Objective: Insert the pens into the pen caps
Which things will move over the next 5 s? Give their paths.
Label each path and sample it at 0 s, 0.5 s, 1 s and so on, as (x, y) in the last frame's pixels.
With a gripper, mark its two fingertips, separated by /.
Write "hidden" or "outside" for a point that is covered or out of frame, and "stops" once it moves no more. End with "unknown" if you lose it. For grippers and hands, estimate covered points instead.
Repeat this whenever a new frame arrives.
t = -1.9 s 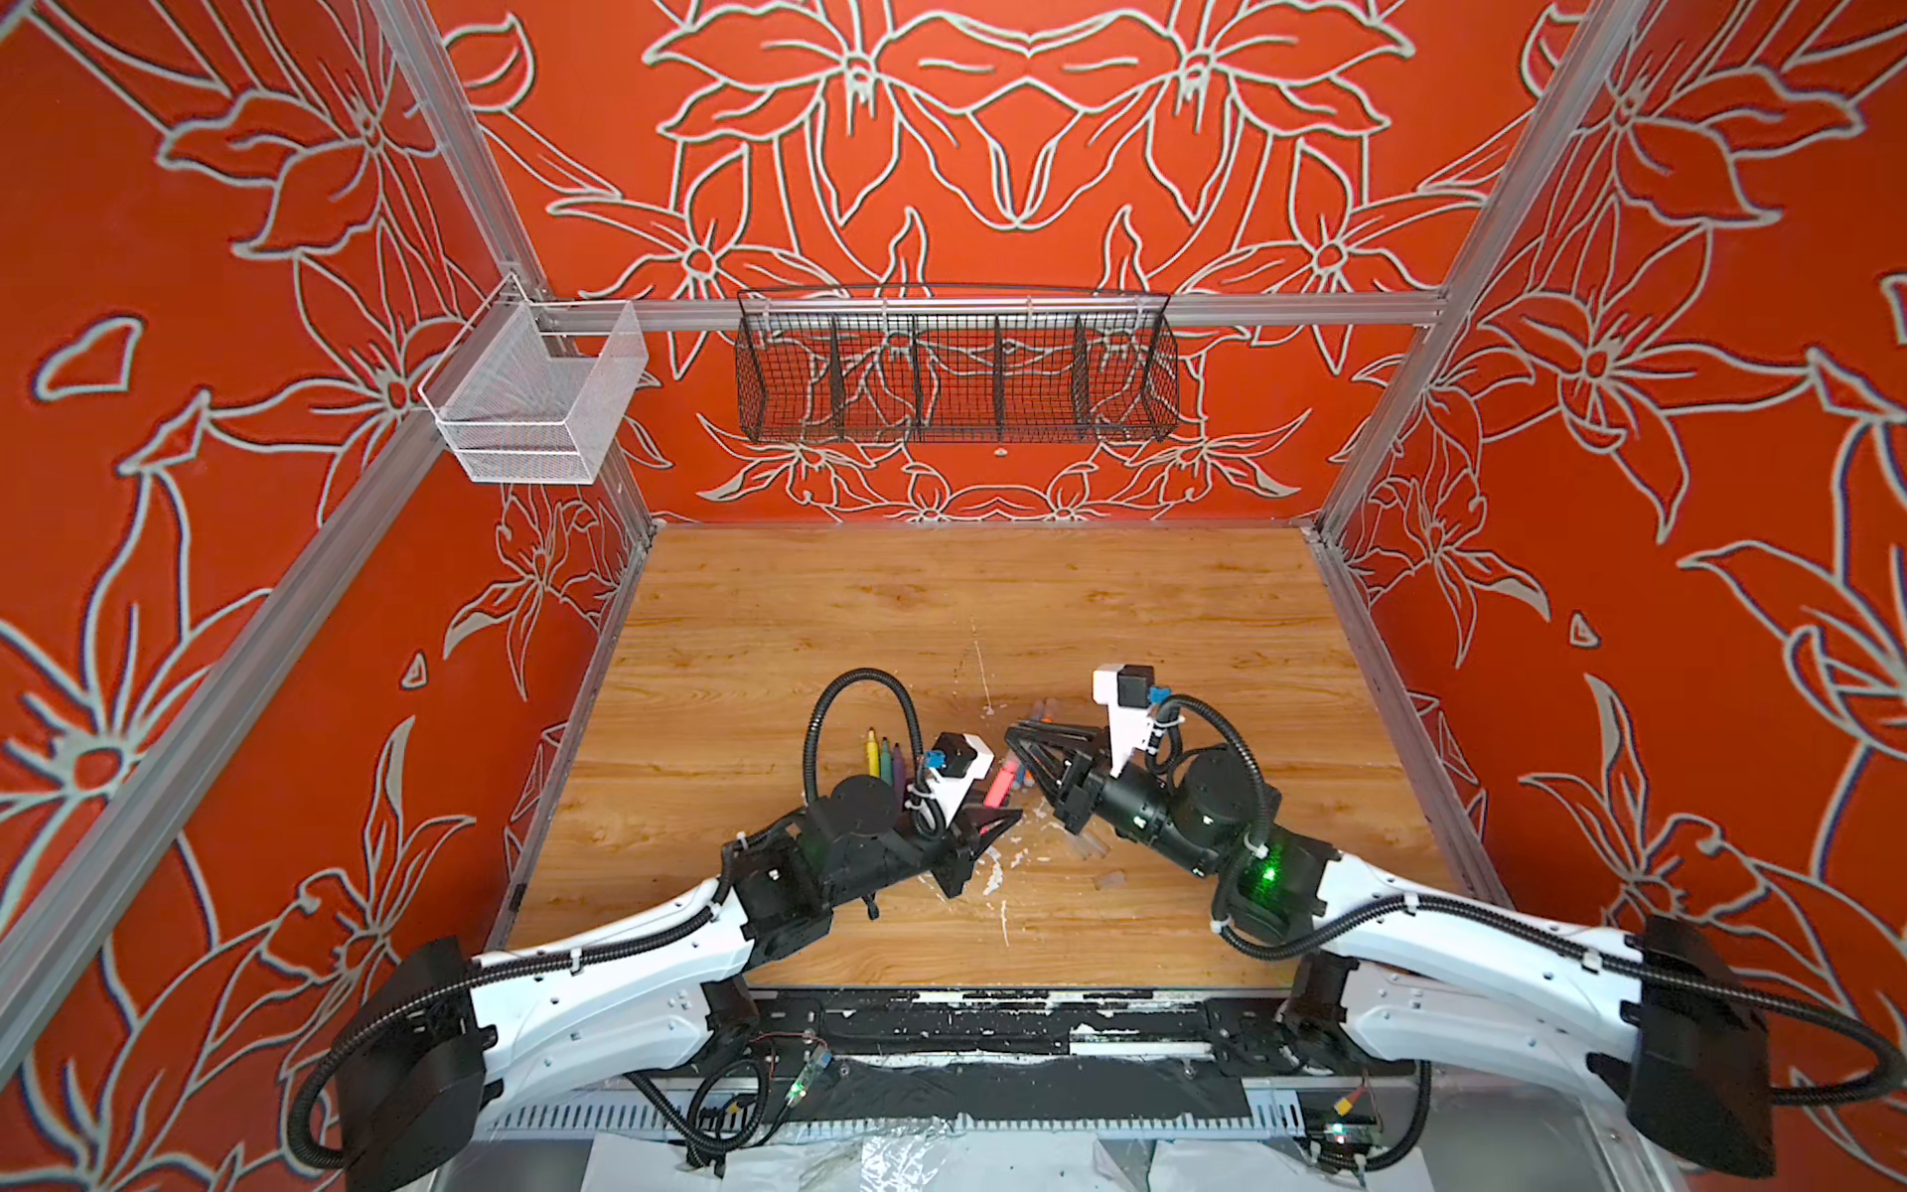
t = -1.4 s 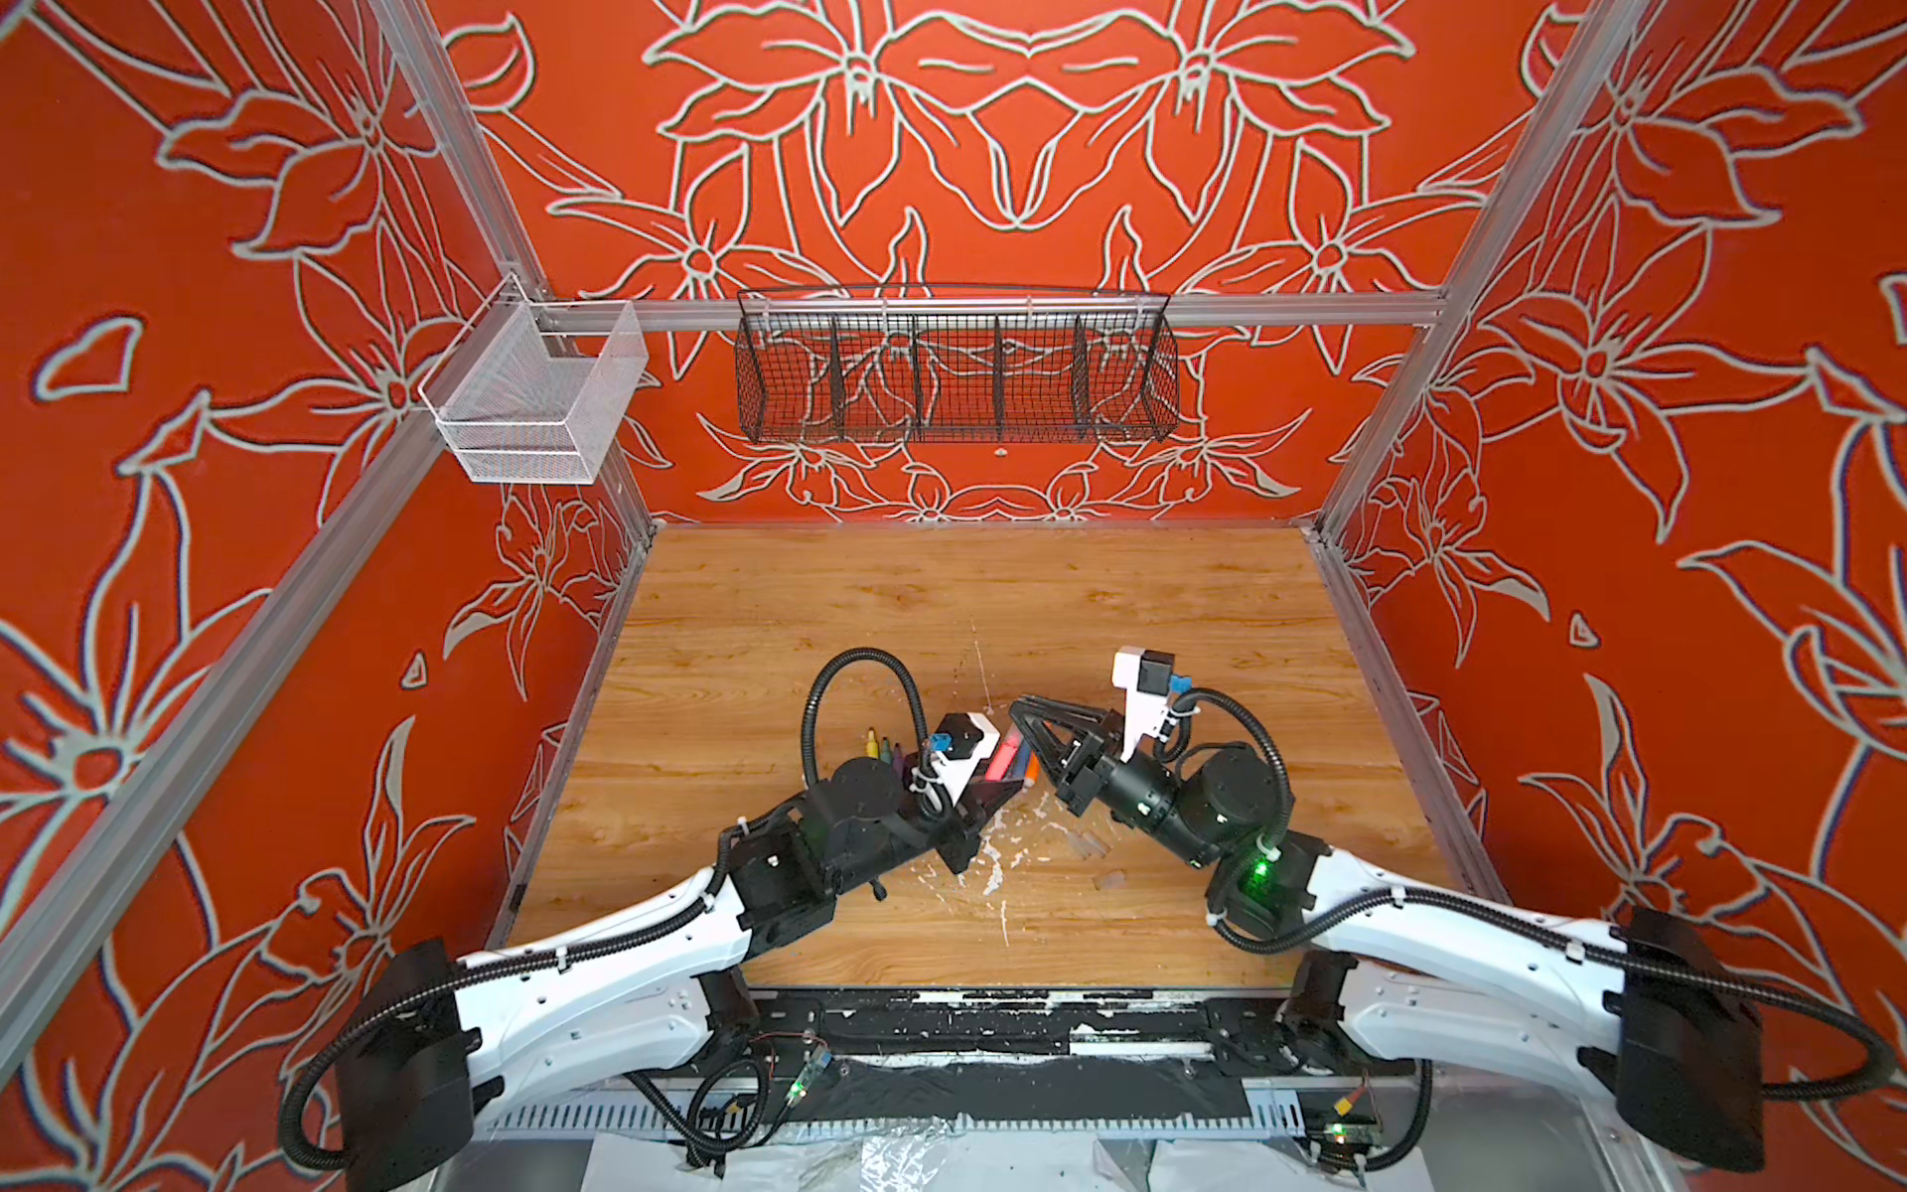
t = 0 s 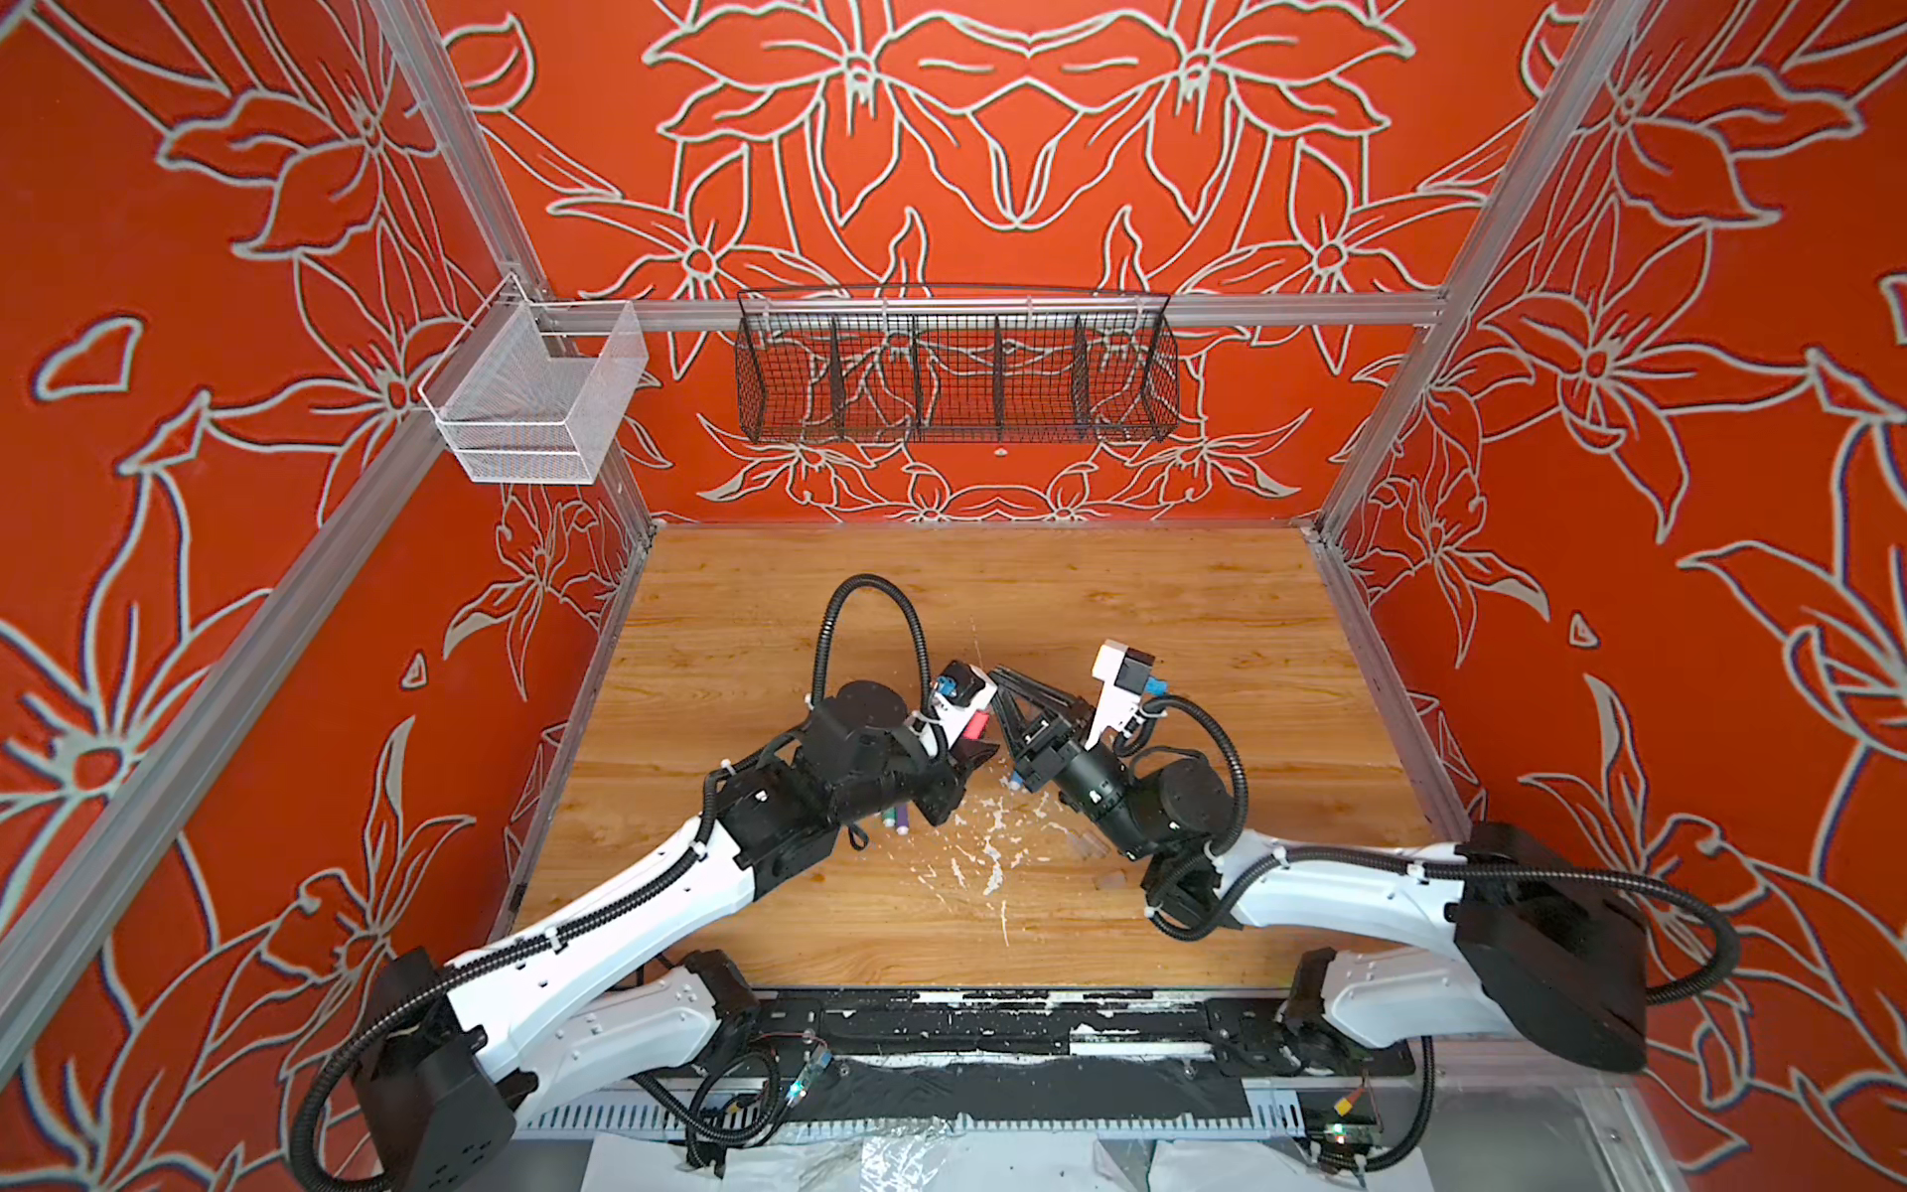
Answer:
pink pen with clear cap: (977, 724) (974, 730) (971, 736) (921, 712) (895, 727) (938, 734) (980, 718) hidden hidden (1013, 748) (1013, 748)
left gripper: (995, 748)/(977, 742) (995, 759)/(977, 751) (994, 769)/(976, 760) (957, 734)/(939, 729) (933, 747)/(915, 742) (962, 768)/(944, 762) (1001, 762)/(983, 756) (1018, 758)/(1001, 754) (1023, 750)/(1000, 746) (1025, 742)/(995, 736) (990, 759)/(959, 754)
right gripper: (986, 682)/(998, 670) (983, 691)/(995, 681) (980, 703)/(992, 694) (962, 765)/(990, 741) (1036, 769)/(1093, 738) (1125, 755)/(1162, 717) (1162, 763)/(1167, 716) stops

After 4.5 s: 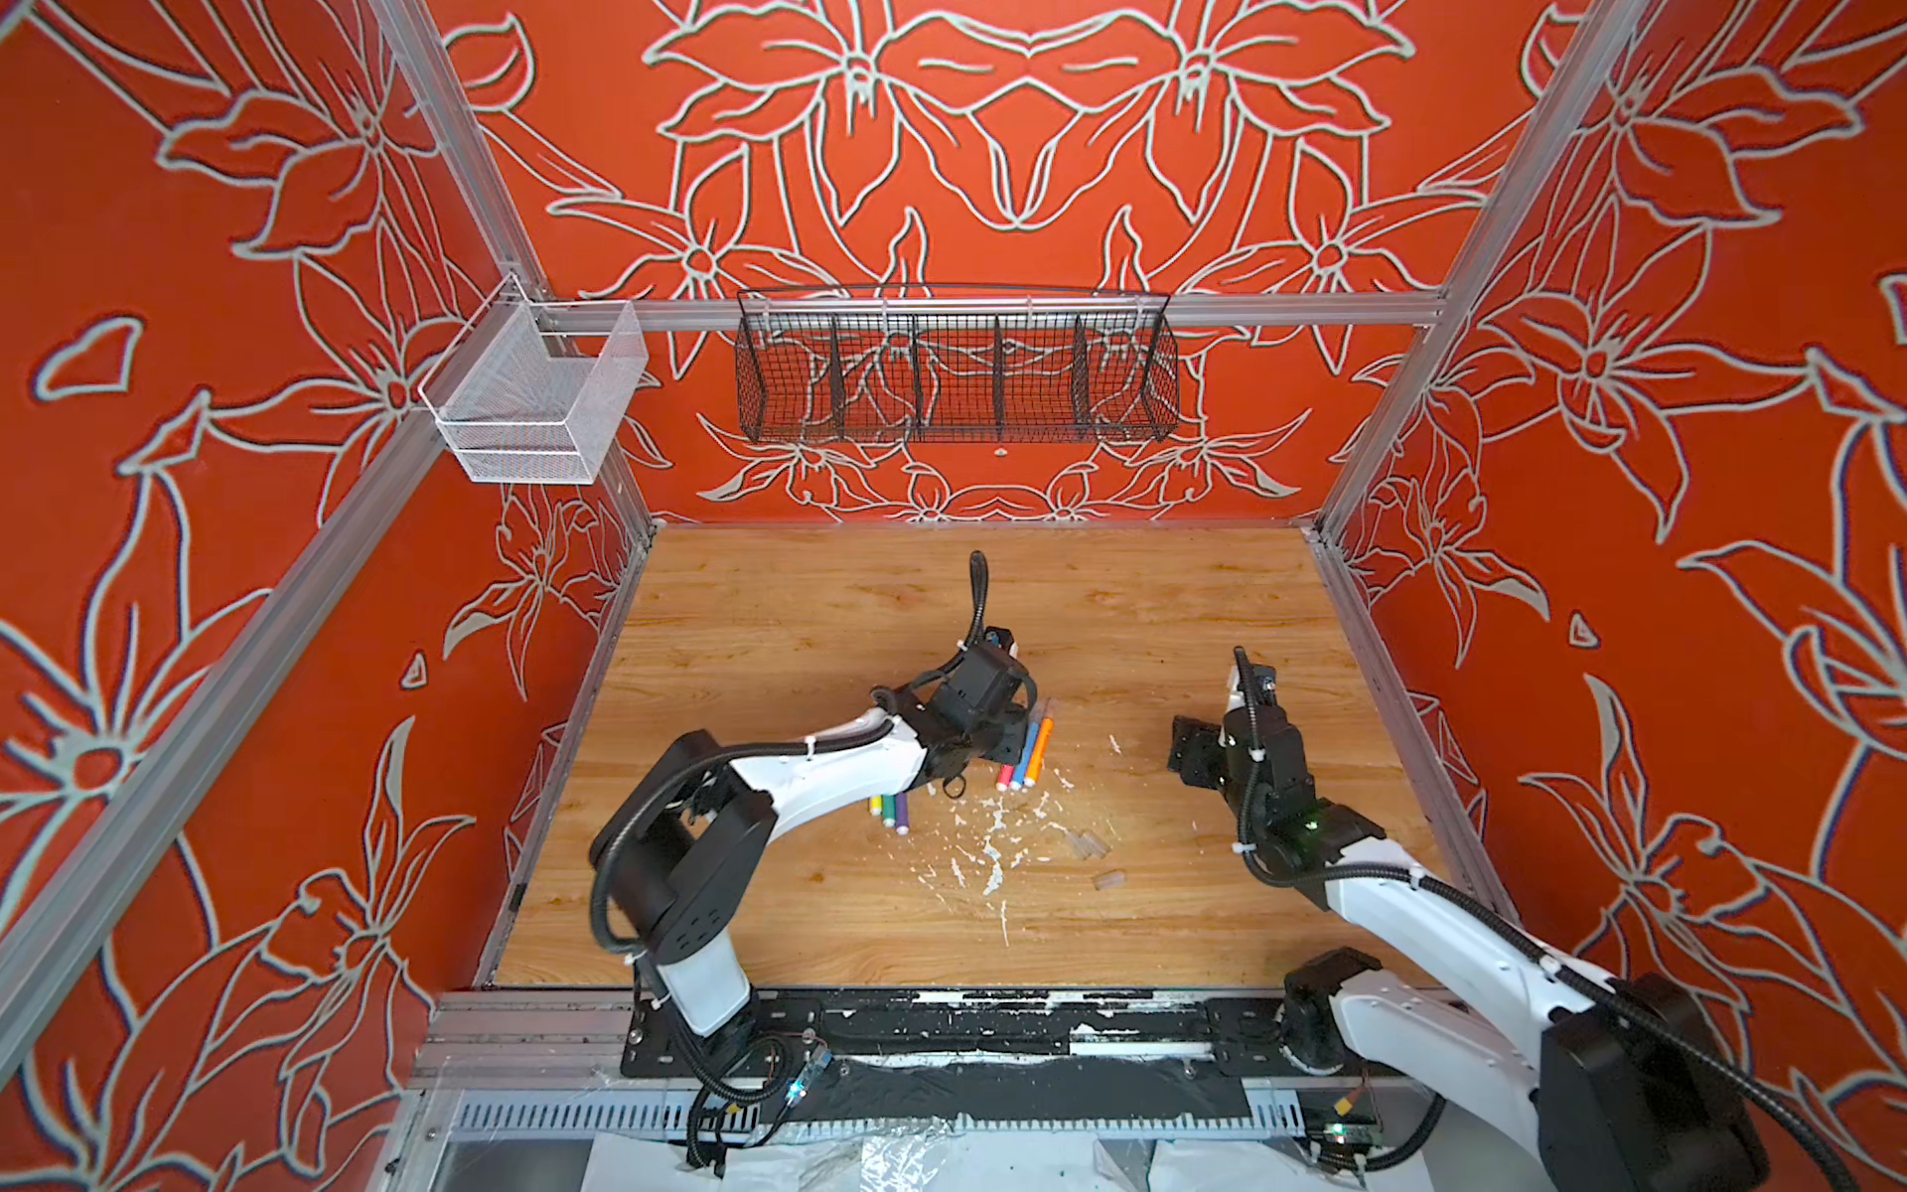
purple pen: (900, 784) hidden hidden hidden hidden hidden hidden (965, 754) (969, 758) stops
left gripper: (1025, 742)/(995, 736) (990, 759)/(959, 754) (954, 775)/(922, 771) (924, 790)/(891, 787) (912, 790)/(891, 787) (912, 790)/(894, 787) (918, 793)/(900, 790) (957, 780)/(942, 775) (971, 782)/(955, 776) stops
right gripper: (1168, 763)/(1177, 718) (1168, 764)/(1176, 719) (1168, 765)/(1175, 720) (1168, 766)/(1174, 721) (1168, 766)/(1174, 721) (1168, 766)/(1174, 721) (1165, 751)/(1159, 712) (1093, 746)/(1112, 732) (1013, 747)/(1035, 734) (964, 743)/(983, 730) (949, 742)/(968, 730)

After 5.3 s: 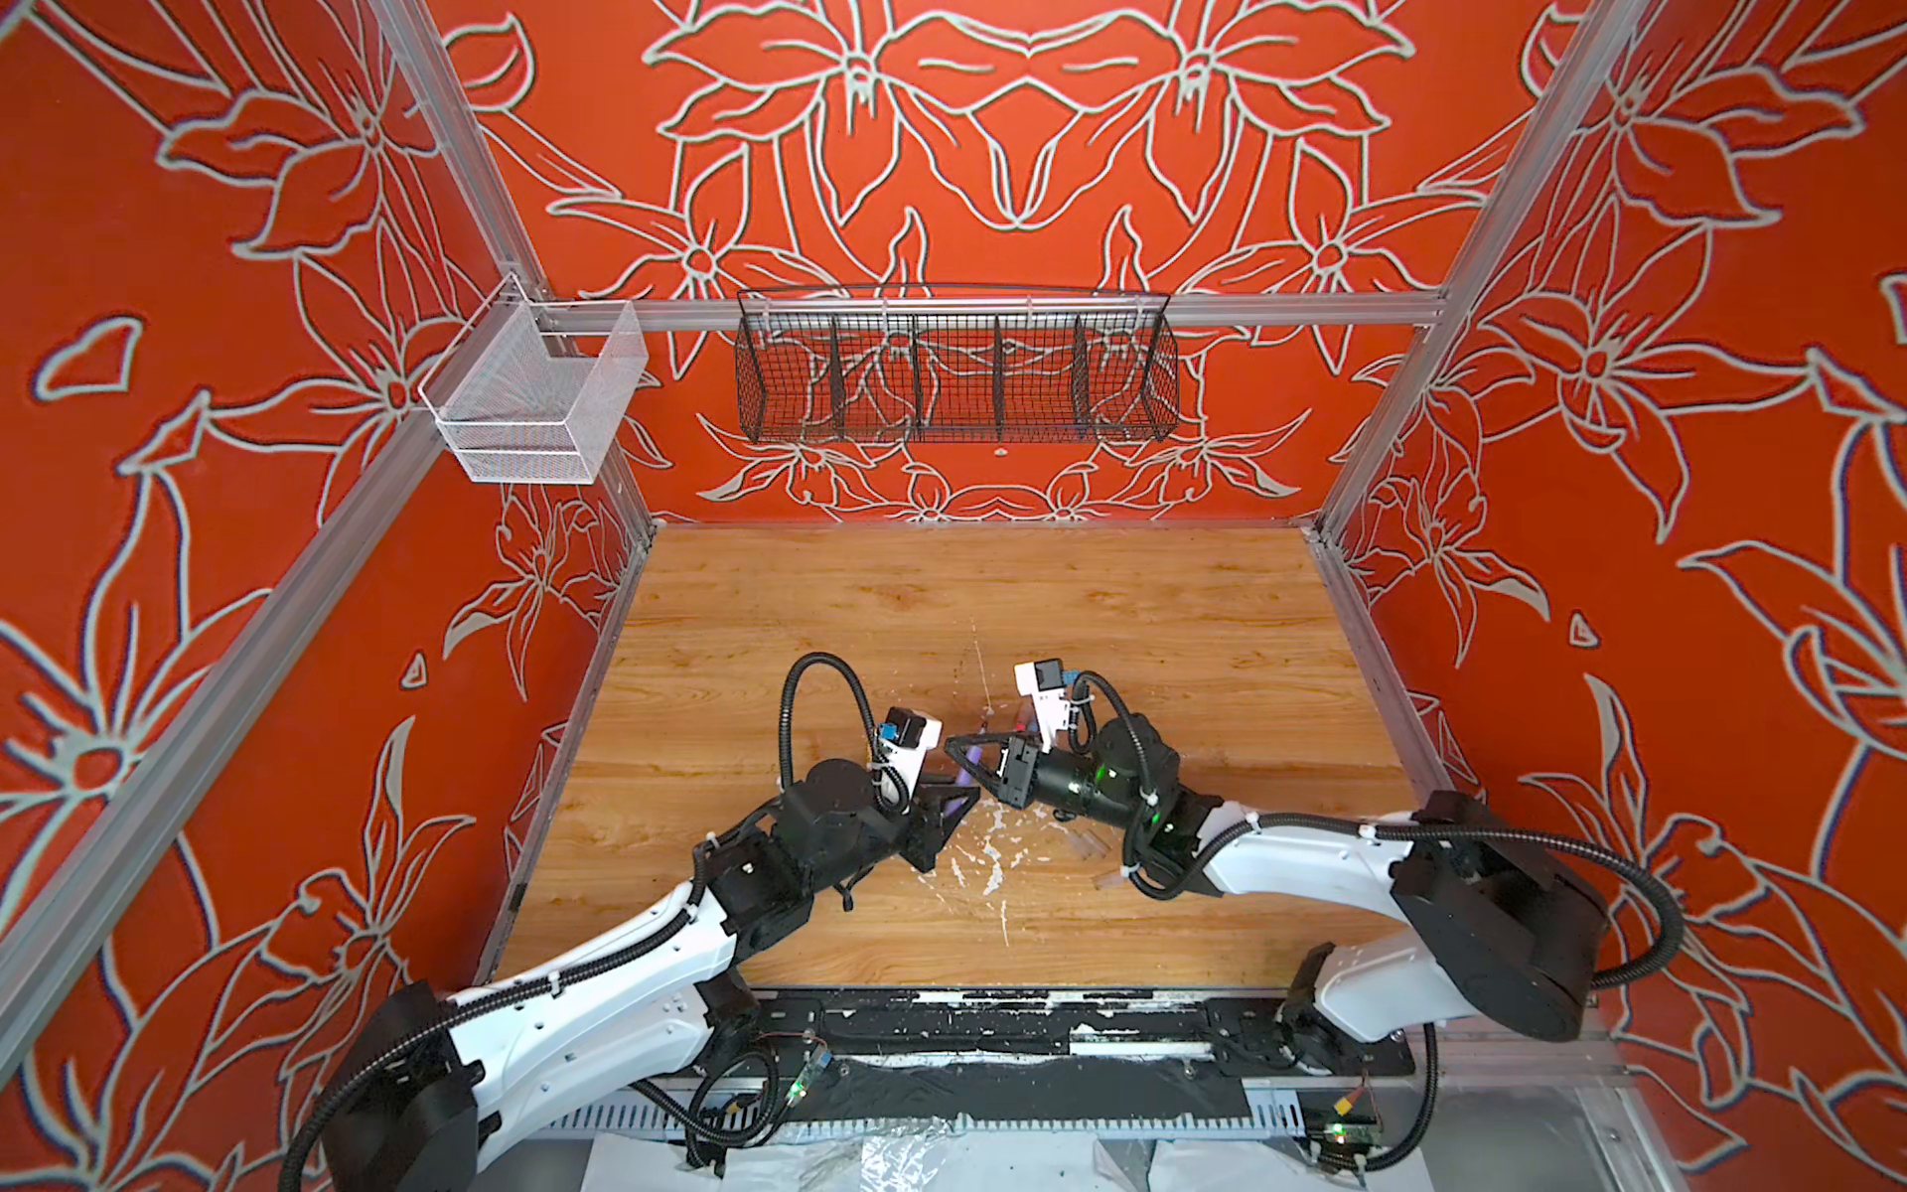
purple pen: (962, 781) (957, 766) (951, 754) (941, 754) (936, 754) (929, 754) (927, 754) (927, 756) (927, 759) (942, 774) (961, 792)
clear pen cap: (1082, 843) (1082, 843) (1082, 843) hidden hidden hidden hidden hidden hidden hidden (1043, 721)
left gripper: (980, 793)/(962, 787) (972, 783)/(954, 777) (963, 775)/(945, 769) (953, 777)/(935, 771) (949, 775)/(931, 769) (946, 777)/(928, 771) (943, 778)/(925, 772) (942, 780)/(924, 774) (942, 783)/(924, 777) (958, 797)/(940, 791) (979, 813)/(961, 807)
right gripper: (945, 745)/(965, 733) (964, 748)/(985, 735) (994, 766)/(1014, 749) (1065, 843)/(1080, 815) (1073, 855)/(1089, 827) (1067, 851)/(1085, 827) (1068, 848)/(1085, 832) (1071, 846)/(1085, 835) (1072, 846)/(1085, 837) (1060, 797)/(1071, 789) (1043, 736)/(1055, 727)

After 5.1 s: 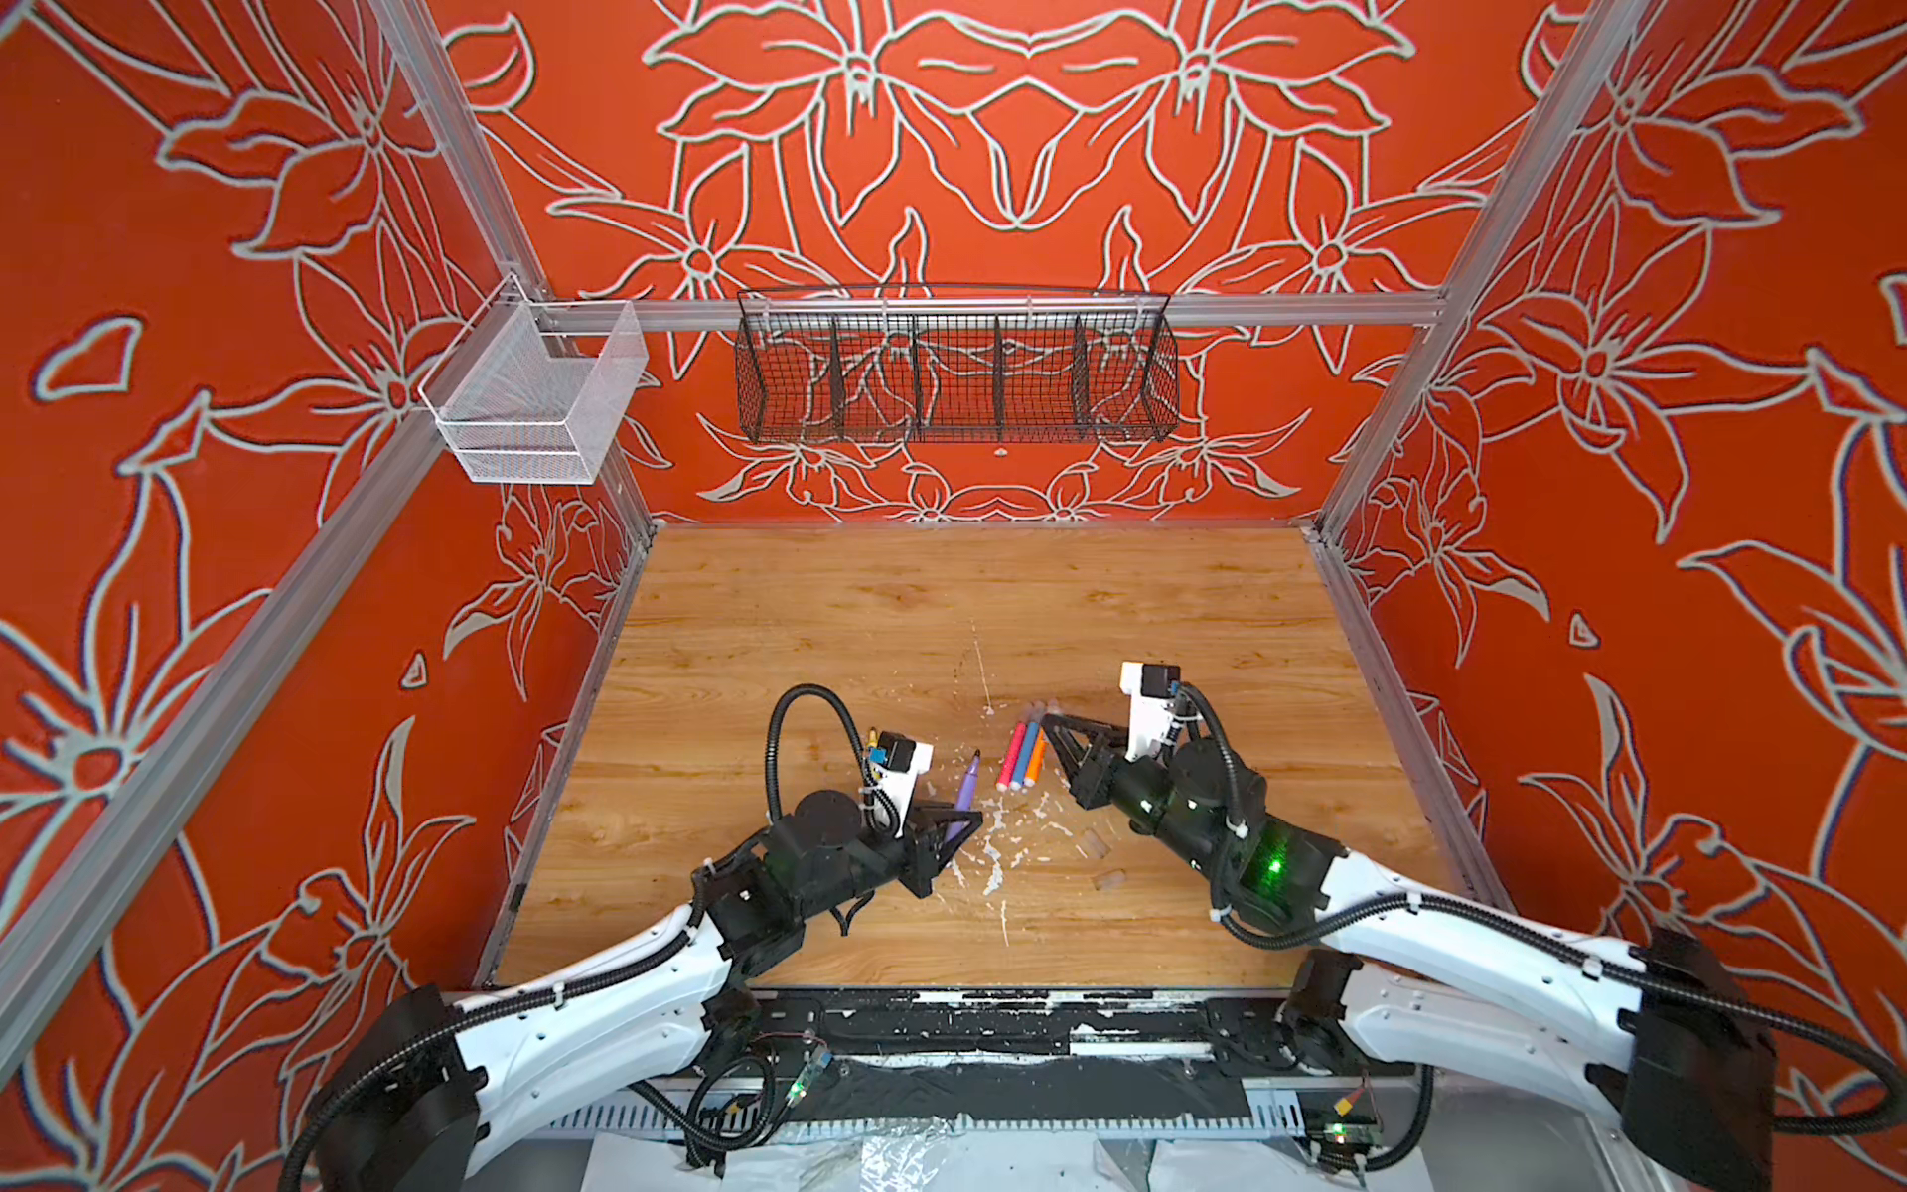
clear pen cap: (1043, 721) (1028, 712) (1017, 722) (1013, 725) (1015, 724) (1012, 729) (1008, 732) (1004, 736) (999, 743) stops
right gripper: (1040, 724)/(1052, 715) (1022, 712)/(1034, 703) (1009, 722)/(1021, 713) (1005, 726)/(1017, 717) (1009, 725)/(1021, 716) (1006, 728)/(1018, 719) (1002, 731)/(1014, 722) (998, 733)/(1010, 724) (1006, 742)/(1023, 727) (1014, 751)/(1036, 729) (990, 747)/(1009, 725)

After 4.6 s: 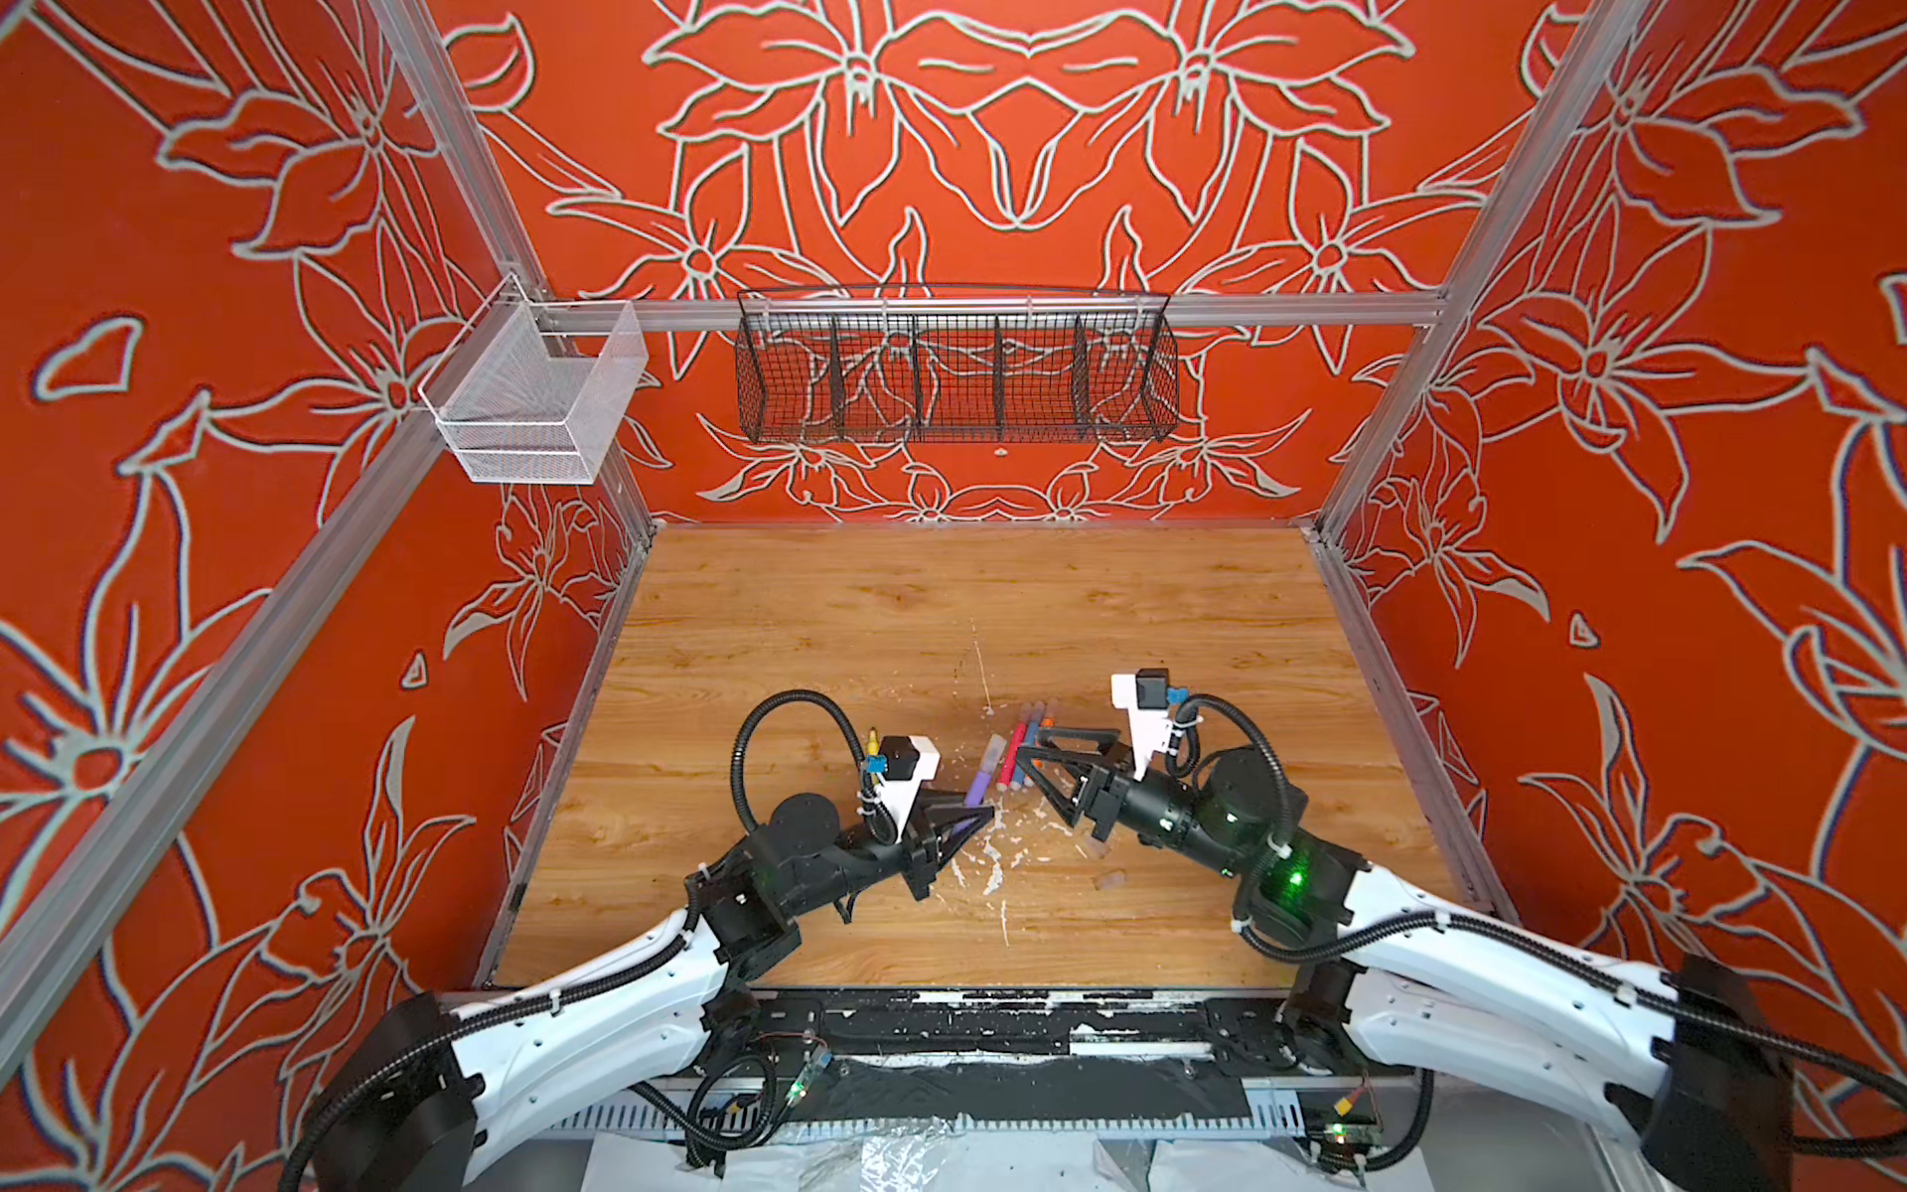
purple pen: (980, 787) (981, 793) (983, 792) (987, 778) (993, 752) (983, 747) (965, 747) (932, 734) (922, 738) (941, 746) (966, 736)
clear pen cap: (992, 751) (995, 754) (998, 753) (1002, 740) (1008, 714) (998, 711) (979, 712) (939, 701) (926, 705) (936, 718) hidden
left gripper: (995, 814)/(977, 805) (995, 817)/(978, 808) (999, 816)/(981, 810) (1005, 802)/(987, 793) (1011, 770)/(993, 761) (1002, 767)/(984, 759) (986, 769)/(968, 760) (953, 757)/(935, 750) (941, 762)/(923, 756) (958, 772)/(940, 767) (979, 768)/(961, 762)
right gripper: (1016, 754)/(1040, 730) (982, 745)/(1000, 724) (969, 744)/(987, 726) (978, 721)/(993, 709) (985, 690)/(1000, 678) (979, 687)/(994, 675) (972, 688)/(990, 676) (985, 677)/(1017, 665) (1021, 669)/(1053, 661) (1076, 691)/(1093, 677) (1123, 740)/(1125, 703)

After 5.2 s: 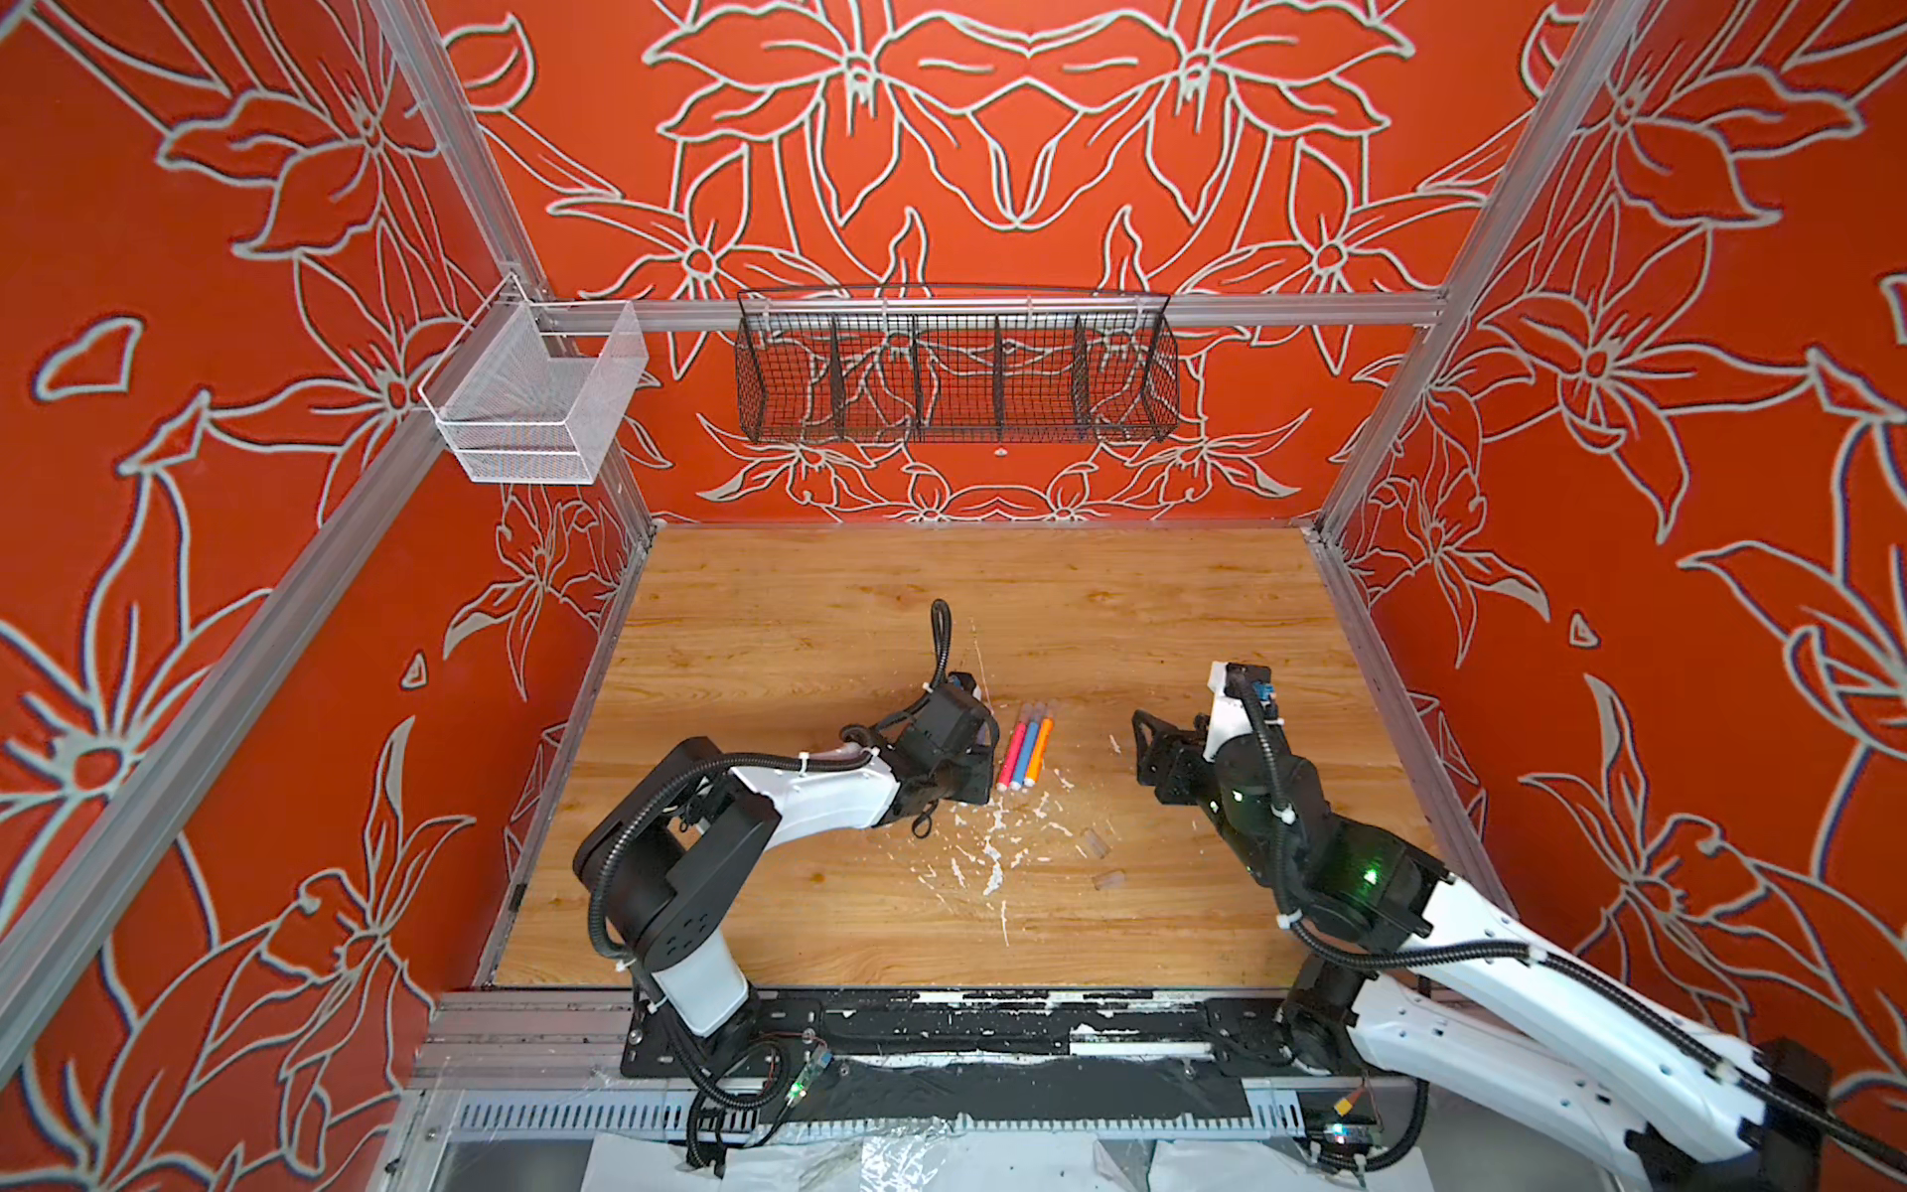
left gripper: (986, 766)/(968, 760) (1001, 763)/(983, 757) (1012, 759)/(992, 756) (1015, 756)/(988, 752) (996, 750)/(966, 744) (928, 756)/(899, 750) (890, 804)/(860, 799) (898, 811)/(868, 808) (903, 801)/(873, 798) stops
right gripper: (1138, 757)/(1135, 712) (1159, 763)/(1162, 718) (1184, 777)/(1196, 732) stops

